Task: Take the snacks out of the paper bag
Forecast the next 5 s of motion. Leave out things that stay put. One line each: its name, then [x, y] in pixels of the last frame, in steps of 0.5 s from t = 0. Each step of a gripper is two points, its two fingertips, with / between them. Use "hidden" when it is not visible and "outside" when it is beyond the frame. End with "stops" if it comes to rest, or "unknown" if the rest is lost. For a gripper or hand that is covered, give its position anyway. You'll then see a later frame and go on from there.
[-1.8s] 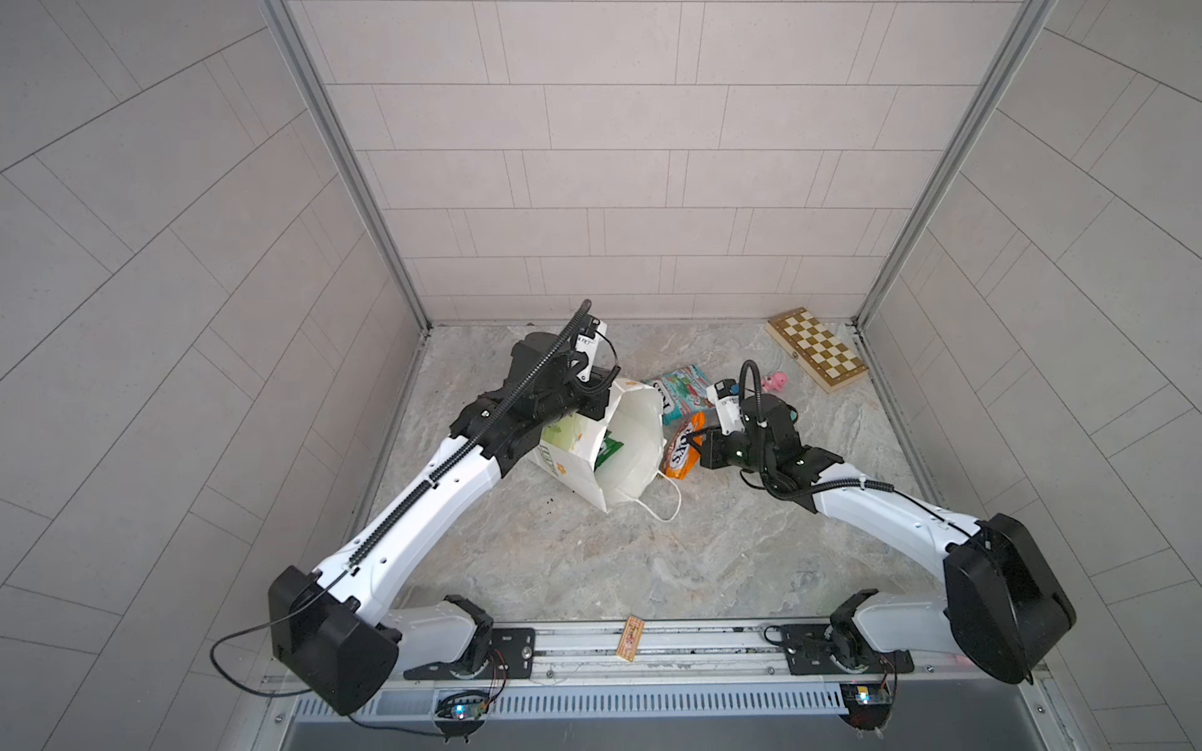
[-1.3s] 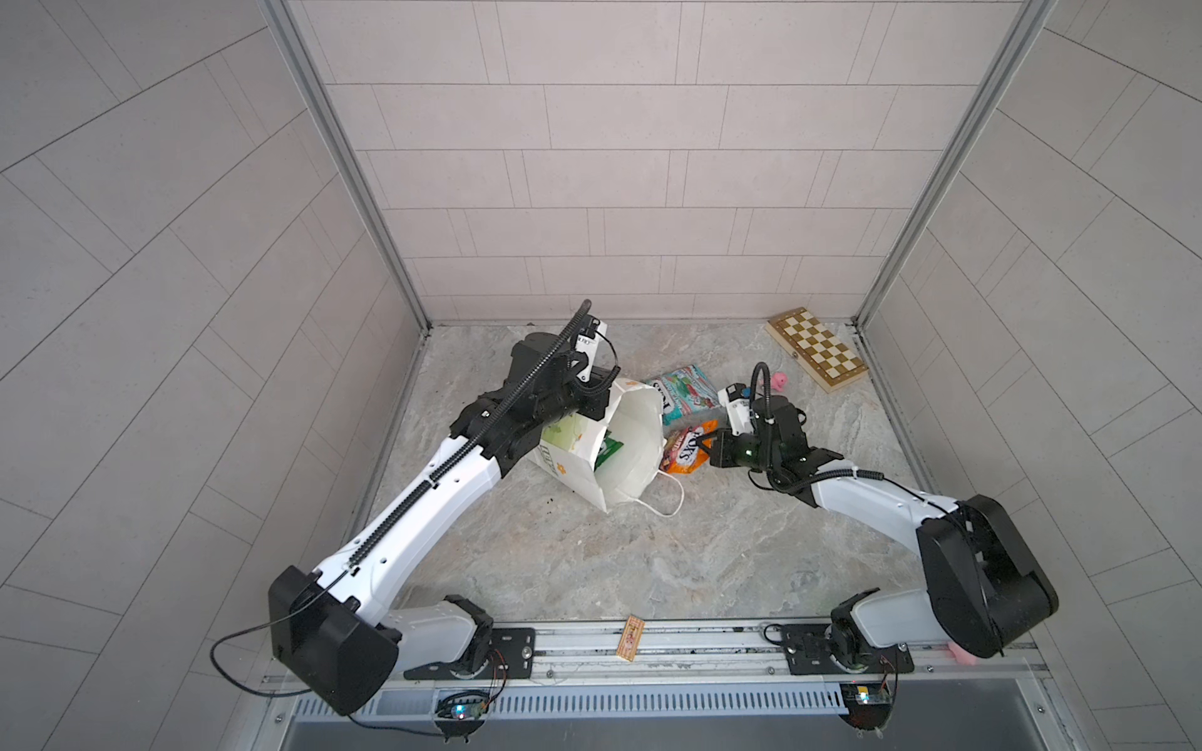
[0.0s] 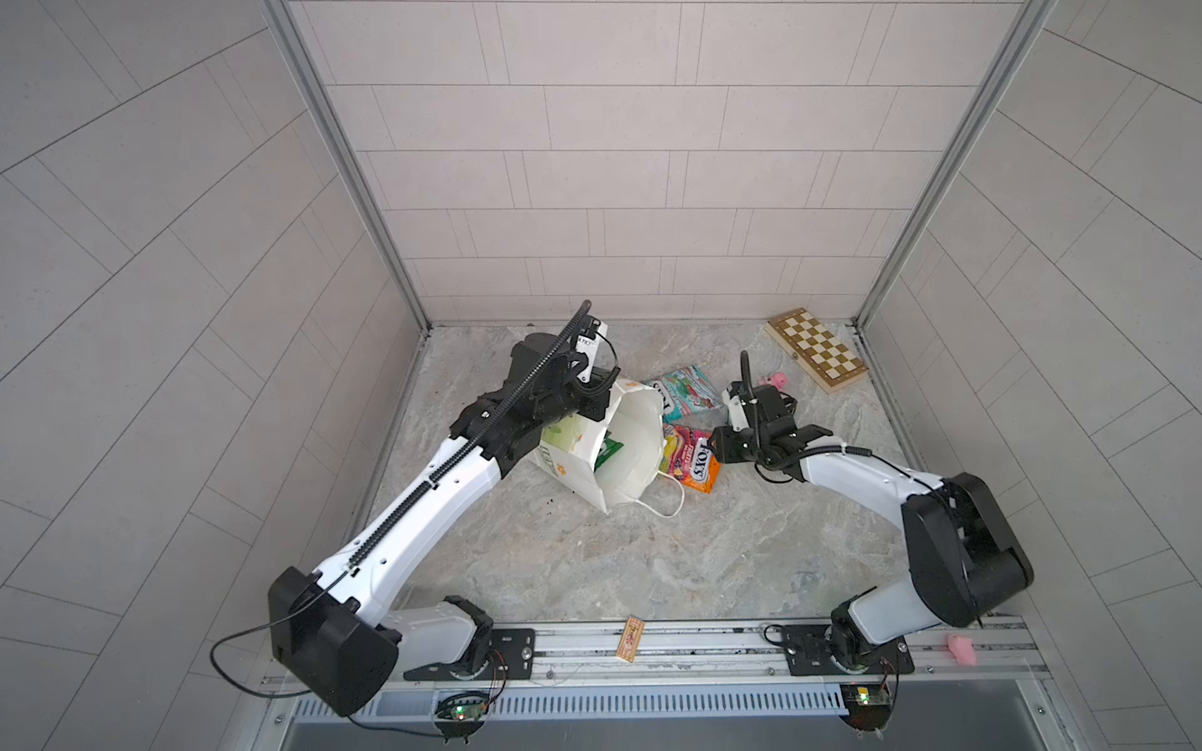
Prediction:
right gripper: [708, 437]/[712, 454] [686, 451]/[697, 469] [631, 481]/[648, 498] [607, 464]/[620, 481] [593, 451]/[603, 468] [588, 443]/[597, 460] [585, 439]/[592, 454] [584, 441]/[588, 449] [595, 446]/[597, 453] [607, 449]/[608, 454] [621, 448]/[623, 453]

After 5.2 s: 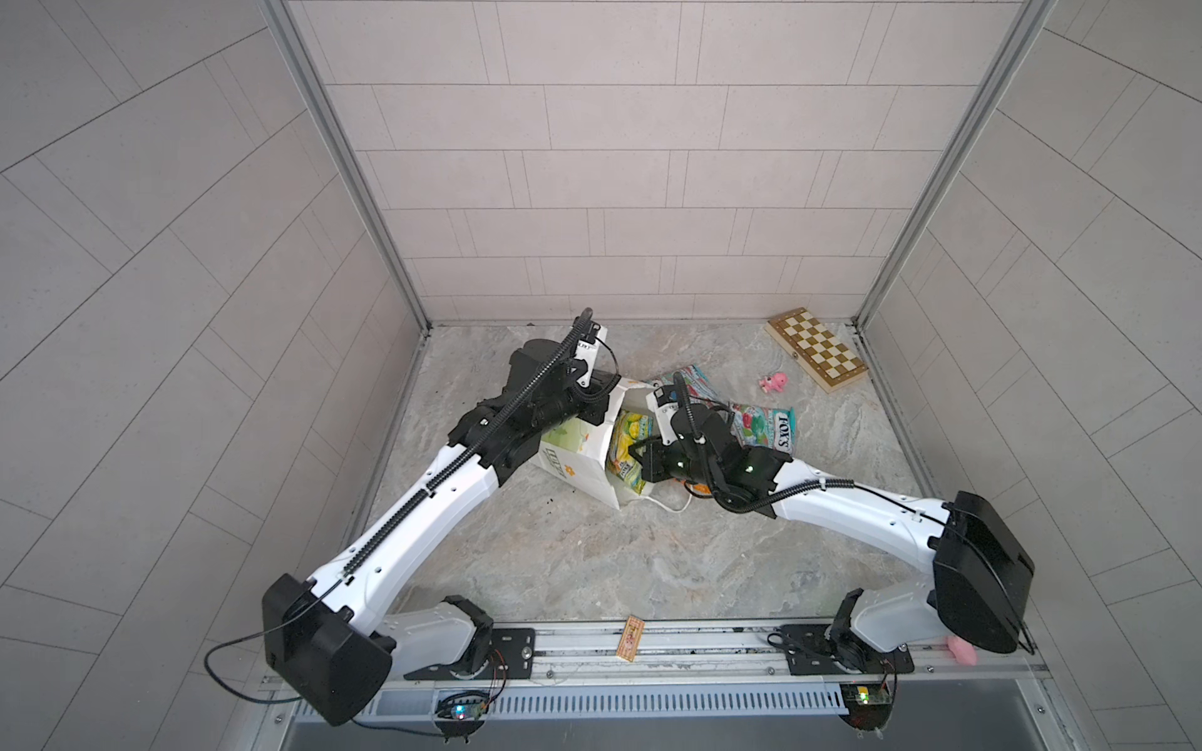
yellow-green candy packet: [633, 449] [673, 439] [735, 445] [754, 479] [747, 487] [745, 488] [750, 490] [757, 495] stops
right gripper: [629, 447]/[631, 452] [674, 440]/[676, 446] [732, 446]/[734, 452] [755, 479]/[756, 485] [750, 484]/[752, 490] [754, 484]/[756, 490] [761, 483]/[763, 492] [759, 479]/[762, 494] [724, 474]/[733, 490] [661, 485]/[678, 502] [606, 499]/[627, 516]

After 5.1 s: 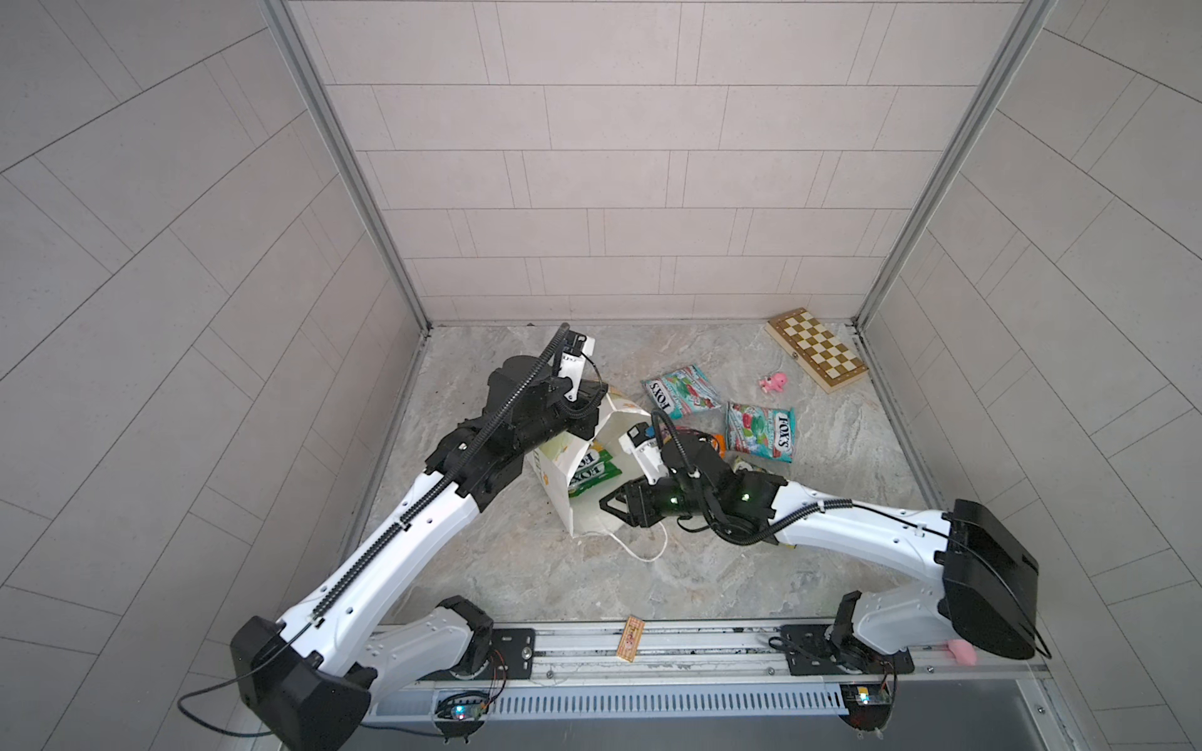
yellow-green candy packet: hidden hidden hidden hidden hidden hidden hidden hidden hidden [631, 432] [699, 427]
right gripper: [599, 501]/[620, 518] [583, 482]/[597, 497] [578, 455]/[587, 472] [575, 450]/[582, 467] [577, 446]/[584, 460] [581, 442]/[586, 452] [581, 448]/[585, 453] [592, 455]/[596, 461] [613, 450]/[615, 456] [633, 445]/[635, 451] [698, 443]/[700, 449]

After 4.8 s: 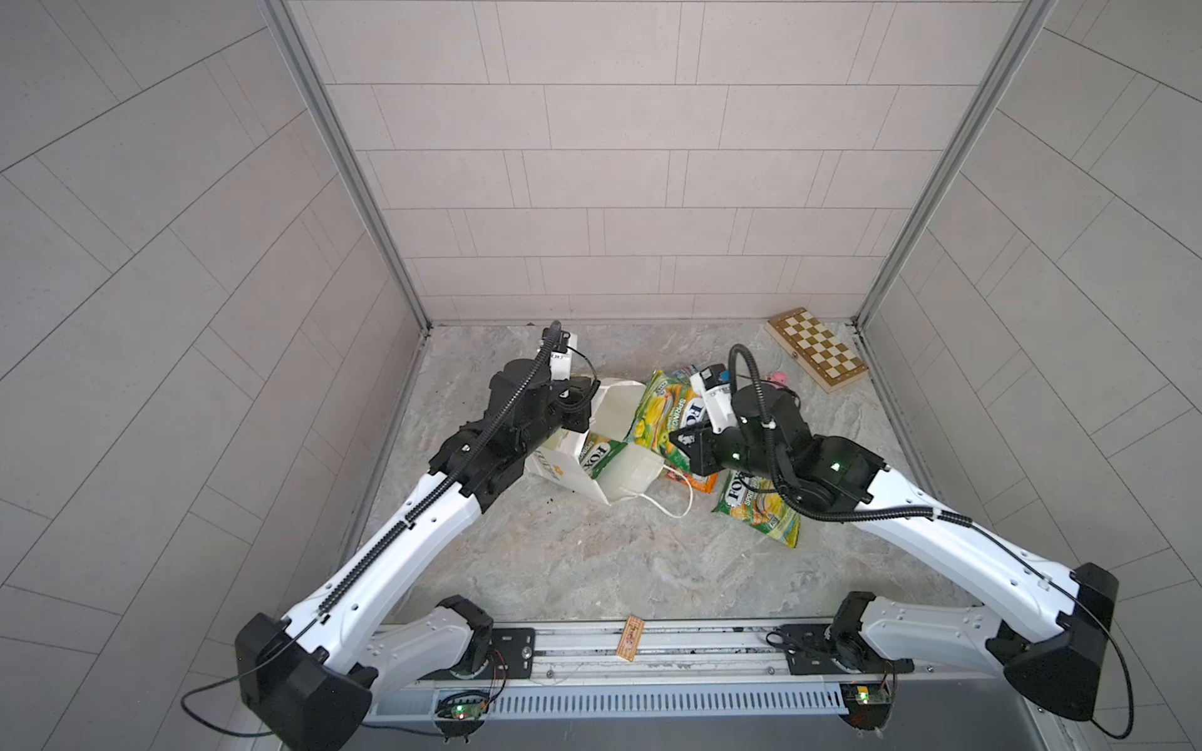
yellow-green candy packet: [669, 419] [744, 439] [721, 501] [693, 508] [678, 513] [668, 518] stops
right gripper: [669, 436]/[670, 441] [742, 454]/[744, 460] [727, 509]/[729, 514] [697, 515]/[699, 521] [684, 521]/[686, 527] [673, 524]/[679, 535] [687, 512]/[699, 528] [693, 489]/[706, 508] [648, 490]/[663, 508] [607, 493]/[622, 508] [589, 479]/[601, 495]

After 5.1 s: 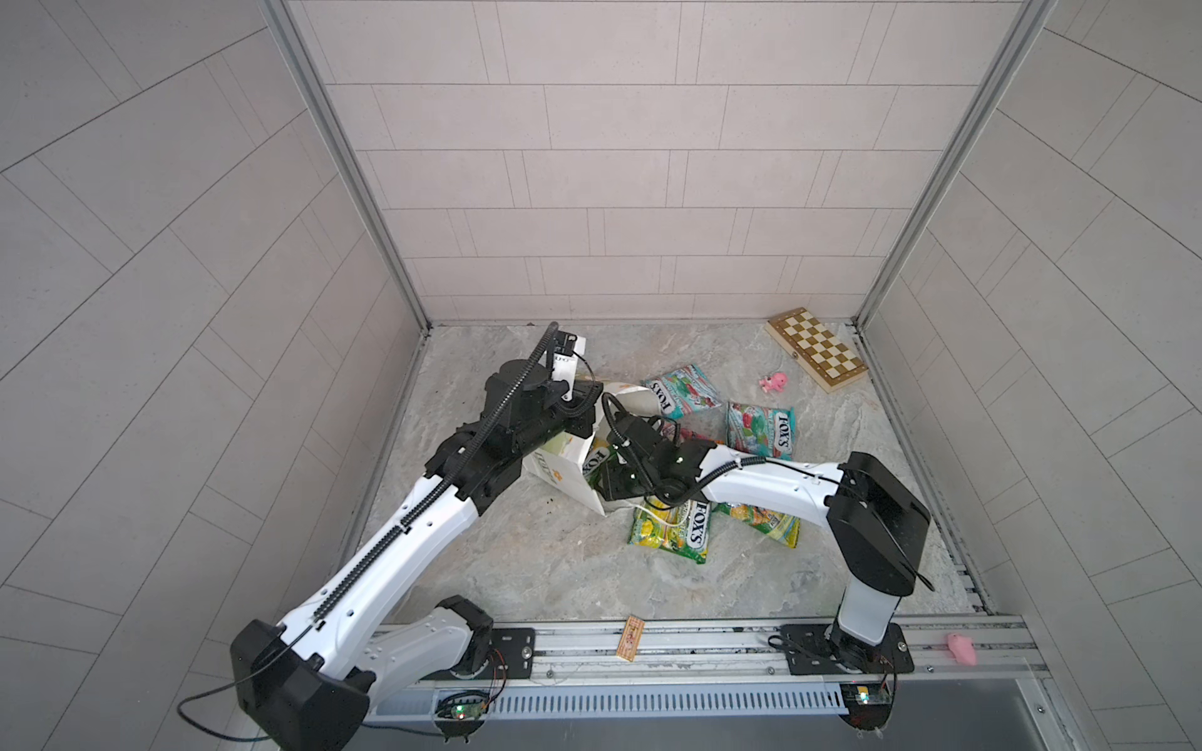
green candy packet: [594, 460] [592, 458] hidden hidden hidden [605, 452] [612, 452] [627, 447] [677, 432] [770, 412] [804, 412]
right gripper: [586, 475]/[597, 492] [582, 462]/[592, 479] [580, 451]/[588, 467] [575, 447]/[580, 460] [582, 456]/[586, 462] [593, 454]/[595, 460] [611, 447]/[613, 453] [620, 437]/[622, 443] [668, 423]/[670, 429] [762, 402]/[764, 408] [798, 403]/[800, 409]

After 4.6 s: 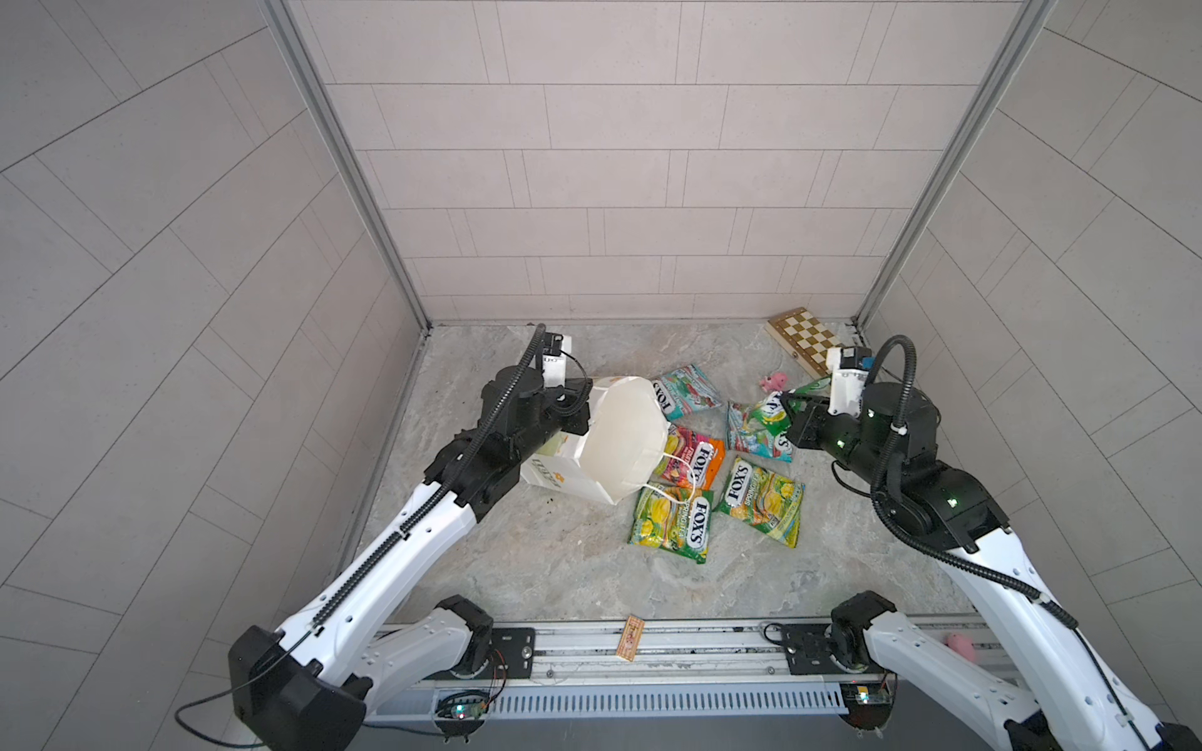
white paper bag: [599, 441] [599, 441] [599, 441] [599, 441] [599, 441] [599, 442] [599, 445] [613, 434] [645, 420] [643, 413] [613, 396]
green candy packet: [789, 407] [808, 413] [826, 418] [831, 427] [832, 439] [832, 451] stops
left gripper: [592, 385]/[588, 389] [592, 385]/[588, 389] [592, 385]/[588, 389] [592, 385]/[588, 389] [592, 385]/[588, 389] [594, 383]/[590, 387] [600, 376]/[596, 380] [624, 356]/[620, 360] [640, 343]/[636, 347] [627, 340]/[623, 344] [574, 332]/[570, 338]
right gripper: [781, 398]/[783, 404] [803, 405]/[805, 410] [824, 412]/[826, 417] [834, 425]/[836, 431] [842, 442]/[842, 449] [843, 455]/[840, 469] [827, 449]/[825, 466] stops

